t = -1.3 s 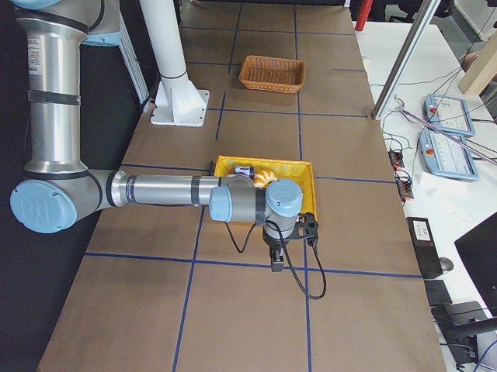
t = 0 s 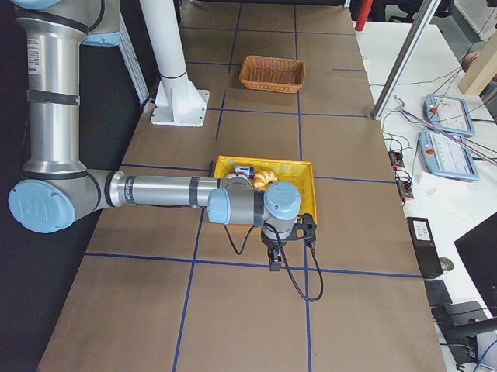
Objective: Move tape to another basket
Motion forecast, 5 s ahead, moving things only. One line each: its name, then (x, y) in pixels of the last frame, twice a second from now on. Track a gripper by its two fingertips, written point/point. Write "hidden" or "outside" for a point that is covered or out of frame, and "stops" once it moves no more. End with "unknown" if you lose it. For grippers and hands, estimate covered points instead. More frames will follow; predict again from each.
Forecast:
yellow tape roll: hidden hidden hidden (281, 206) (281, 206) (281, 206) (282, 204) (283, 197) (285, 191) (287, 152) hidden
robot's right gripper: (270, 238)/(273, 265) (271, 236)/(274, 264) (274, 228)/(279, 254) (277, 209)/(287, 232) (280, 199)/(292, 217) (285, 200)/(296, 217) (284, 202)/(294, 216) (284, 206)/(290, 215) (290, 197)/(292, 201) (291, 156)/(291, 161) (279, 115)/(279, 119)

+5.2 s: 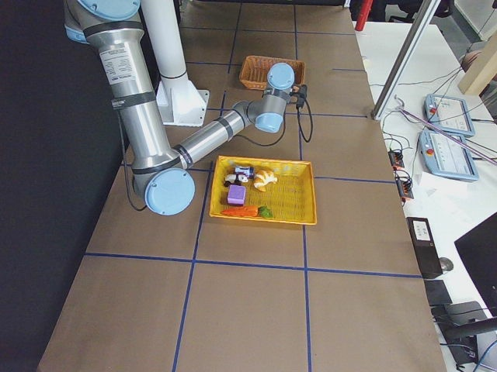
yellow tape roll: hidden hidden hidden (258, 52) (253, 44) (250, 39) (249, 37) (248, 37) (251, 38) (256, 38) (265, 43)
robot's left gripper: (291, 3)/(292, 0) (288, 16)/(288, 12) (283, 27)/(283, 20) (265, 32)/(271, 14) (257, 31)/(262, 11) (253, 31)/(260, 9) (250, 32)/(257, 9) (250, 29)/(254, 16) (252, 26)/(252, 26) (255, 22)/(255, 22) (271, 38)/(271, 38)
robot's right gripper: (274, 98)/(273, 103) (265, 79)/(264, 83) (260, 70)/(259, 74) (257, 61)/(255, 66) (250, 52)/(249, 56) (248, 48)/(247, 53) (246, 47)/(245, 51) (245, 47)/(244, 51) (247, 41)/(242, 58) (251, 45)/(244, 65) (275, 63)/(267, 85)

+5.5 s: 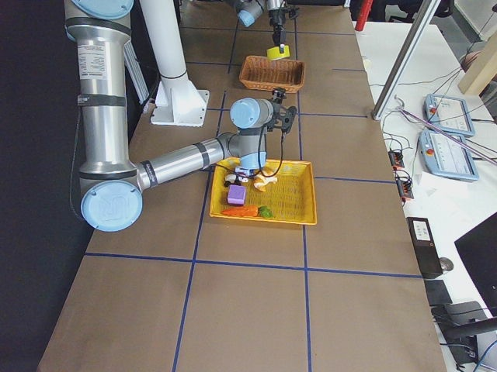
yellow tape roll: (278, 53) (275, 59) (272, 66) (268, 73) stops
robot's left gripper: (282, 53)/(282, 53) (280, 65)/(280, 65) (273, 74)/(273, 74) (272, 78)/(272, 78) (274, 74)/(275, 76) (285, 45)/(287, 51) (300, 4)/(298, 12) outside outside outside outside
robot's right gripper: (284, 98)/(277, 120) (291, 124)/(286, 147) (288, 137)/(285, 161) (287, 137)/(284, 161) (287, 137)/(284, 161) (285, 144)/(283, 168) (278, 187)/(281, 212) (265, 218)/(271, 245) (256, 228)/(261, 256) stops

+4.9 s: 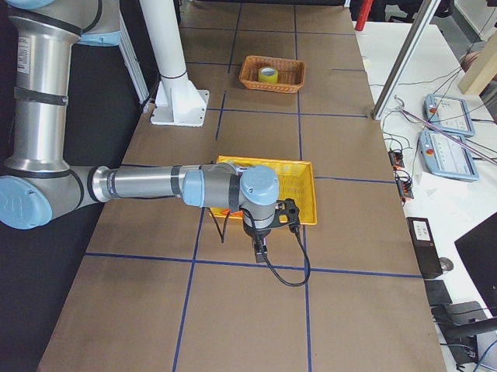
robot's right gripper: (255, 229)/(259, 257) (256, 230)/(261, 258) (255, 231)/(260, 259) (255, 230)/(259, 258) (254, 229)/(259, 256) (255, 228)/(260, 255) (255, 229)/(259, 256) (254, 231)/(259, 258) (256, 237)/(261, 265) (254, 243)/(258, 270) (256, 243)/(259, 270)

